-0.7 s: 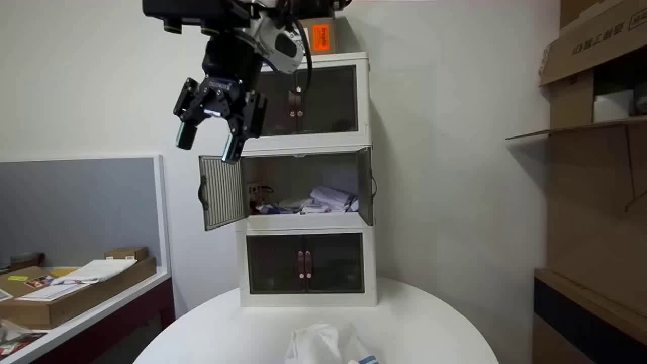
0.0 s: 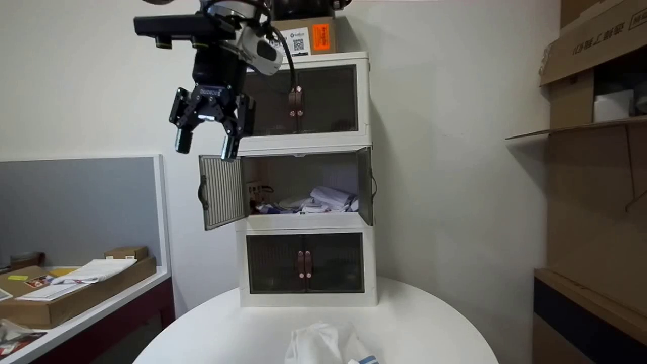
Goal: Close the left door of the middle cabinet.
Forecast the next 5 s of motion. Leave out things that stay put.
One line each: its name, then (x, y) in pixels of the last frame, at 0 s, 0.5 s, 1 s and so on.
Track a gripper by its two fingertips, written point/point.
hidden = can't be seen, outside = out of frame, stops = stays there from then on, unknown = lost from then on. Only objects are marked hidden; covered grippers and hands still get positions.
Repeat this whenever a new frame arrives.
dark translucent cabinet door: (222, 191) (222, 191) (222, 191) (223, 191) (231, 191) (254, 188) (269, 187) stops
gripper: (228, 163)/(186, 156) (234, 157)/(197, 155) (226, 164)/(193, 161) (217, 163)/(188, 160) (244, 167)/(216, 172) (286, 166)/(260, 178) (302, 170)/(277, 179) (274, 190)/(251, 188) (278, 185)/(254, 183) (288, 181)/(264, 181) (286, 177)/(262, 179)

